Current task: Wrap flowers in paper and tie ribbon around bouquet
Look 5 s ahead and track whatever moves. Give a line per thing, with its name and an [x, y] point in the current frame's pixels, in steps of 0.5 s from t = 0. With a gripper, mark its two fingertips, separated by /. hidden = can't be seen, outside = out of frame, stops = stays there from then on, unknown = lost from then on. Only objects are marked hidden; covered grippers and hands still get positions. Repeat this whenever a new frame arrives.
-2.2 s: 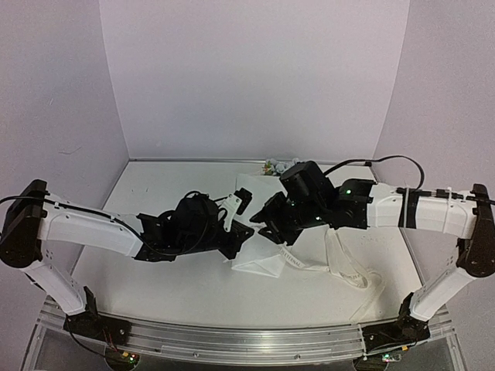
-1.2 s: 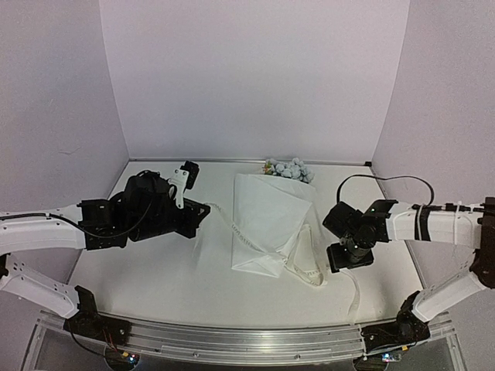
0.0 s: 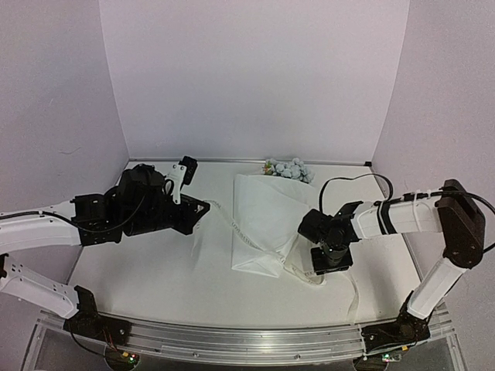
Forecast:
cream printed ribbon: [285, 260] [299, 237] [292, 256] [269, 264] [261, 260] [245, 254] [252, 260] [259, 267] [255, 267] stops
left gripper: [210, 204]/[209, 207] [191, 181]/[190, 184] [199, 147]/[197, 150] [192, 145]/[191, 149] [156, 144]/[154, 148] [98, 154]/[96, 156] [93, 195]/[91, 197] [95, 222]/[84, 231] [103, 205]/[74, 230] [139, 194]/[112, 215] [207, 210]/[188, 221]
right gripper: [320, 272]/[329, 271] [350, 244]/[353, 245] [349, 247]/[362, 247] [344, 274]/[355, 273] [370, 254]/[377, 256] [411, 215]/[414, 216] [415, 227]/[418, 228] [412, 238]/[428, 239] [403, 239]/[443, 243] [366, 233]/[404, 245] [296, 231]/[326, 244]

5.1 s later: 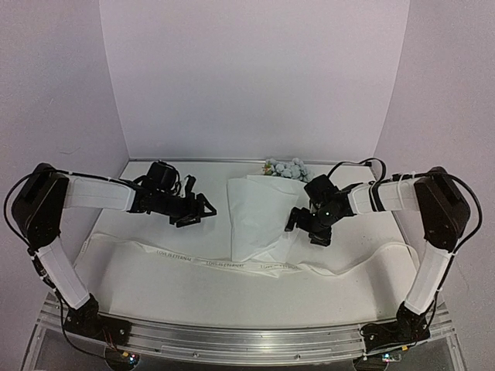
paper-wrapped flower bouquet: [268, 214] [269, 214] [269, 214] [269, 214] [268, 214] [267, 211] [265, 207] [264, 203] [263, 203] [262, 213] [260, 223]
left gripper: [217, 212]/[198, 222] [233, 217]/[220, 224] [248, 222]/[238, 228] [255, 225]/[245, 230] [259, 226]/[250, 231] [245, 228]/[235, 233] [230, 240]/[221, 244] [222, 256]/[214, 259] [220, 258]/[212, 261] [223, 254]/[215, 257] [223, 254]/[215, 257]
right gripper: [286, 230]/[316, 243] [296, 231]/[325, 246] [290, 228]/[318, 242] [279, 226]/[304, 240] [279, 230]/[294, 237] [282, 227]/[287, 230] [282, 221]/[285, 223] [281, 215]/[284, 218] [281, 216]/[284, 218] [282, 228]/[285, 229] [281, 239]/[284, 241]

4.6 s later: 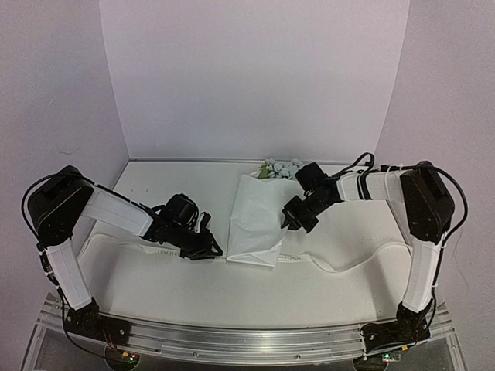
paper-wrapped flower bouquet: [261, 213] [259, 225] [258, 236] [258, 244] [260, 246] stops
left gripper: [223, 254]/[215, 257] [223, 254]/[215, 257] [223, 254]/[215, 257] [222, 253]/[214, 257] [220, 247]/[209, 252] [235, 236]/[222, 240] [269, 259]/[260, 263] [288, 277]/[283, 279] [285, 278]/[280, 280] [274, 258]/[267, 261] [211, 215]/[195, 224]
right gripper: [281, 226]/[284, 229] [280, 242]/[283, 244] [279, 253]/[282, 254] [279, 260]/[286, 263] [283, 259]/[304, 267] [308, 264]/[334, 267] [319, 272]/[333, 274] [325, 270]/[330, 272] [328, 249]/[337, 252] [357, 243]/[389, 255] [364, 243]/[388, 262]

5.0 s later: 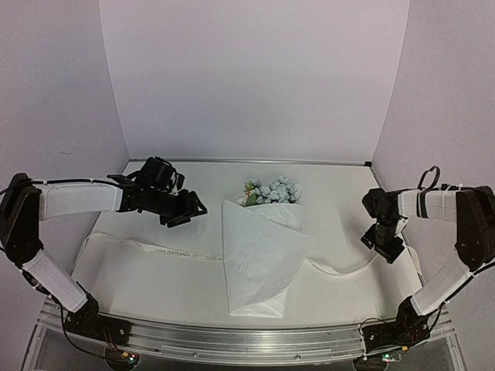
cream printed ribbon: [255, 259] [255, 259] [255, 259] [256, 257] [257, 255] [273, 249] [302, 250] [304, 255] [300, 264] [296, 269] [297, 270]
left gripper: [207, 212]/[190, 221] [143, 225]/[121, 246] [131, 236]/[117, 254] [143, 211]/[135, 222] [156, 187]/[154, 190] [231, 192]/[230, 195] [308, 232]/[306, 235] [316, 254]/[314, 258] [319, 248]/[317, 252] [319, 241]/[317, 248] [298, 228]/[297, 236]
right gripper: [364, 243]/[388, 262] [370, 244]/[386, 261] [372, 245]/[387, 261] [370, 239]/[379, 248] [367, 233]/[370, 236] [339, 221]/[342, 224] [336, 214]/[340, 216] [328, 212]/[331, 215] [322, 210]/[325, 212] [317, 200]/[320, 202] [303, 195]/[306, 197]

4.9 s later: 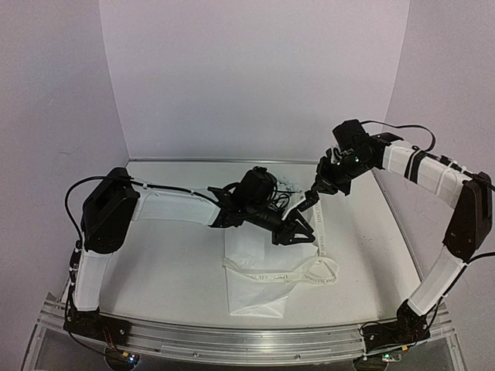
left gripper: [314, 231]/[314, 240] [253, 221]/[251, 226] [234, 233]/[232, 237] [228, 239]/[225, 242] [230, 247]/[228, 251] [238, 255]/[235, 259] [242, 260]/[242, 269] [244, 265]/[246, 275] [250, 268]/[250, 276] [250, 273]/[248, 277] [248, 263]/[246, 267]
right gripper: [312, 189]/[315, 192] [278, 209]/[280, 212] [278, 250]/[293, 250] [262, 268]/[279, 264] [256, 270]/[266, 267] [262, 268]/[266, 267] [270, 262]/[273, 263] [276, 250]/[278, 252] [280, 235]/[282, 237] [281, 214]/[282, 216] [273, 220]/[275, 222]

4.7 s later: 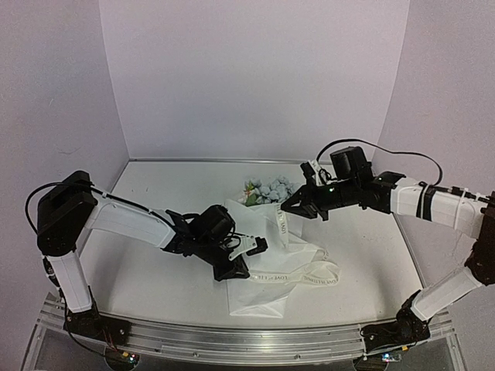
left gripper: [250, 274]/[247, 277] [248, 257]/[245, 261] [246, 240]/[243, 245] [248, 235]/[246, 239] [250, 236]/[247, 239] [247, 239]/[245, 243] [244, 240]/[241, 244] [237, 237]/[234, 241] [224, 224]/[221, 228] [211, 211]/[207, 216] [218, 217]/[215, 222]
right gripper: [281, 206]/[282, 209] [270, 227]/[271, 229] [259, 247]/[260, 250] [266, 264]/[268, 267] [272, 262]/[276, 264] [263, 249]/[271, 250] [256, 237]/[271, 237] [252, 232]/[269, 231] [251, 236]/[263, 235] [251, 240]/[257, 239] [243, 226]/[247, 227]

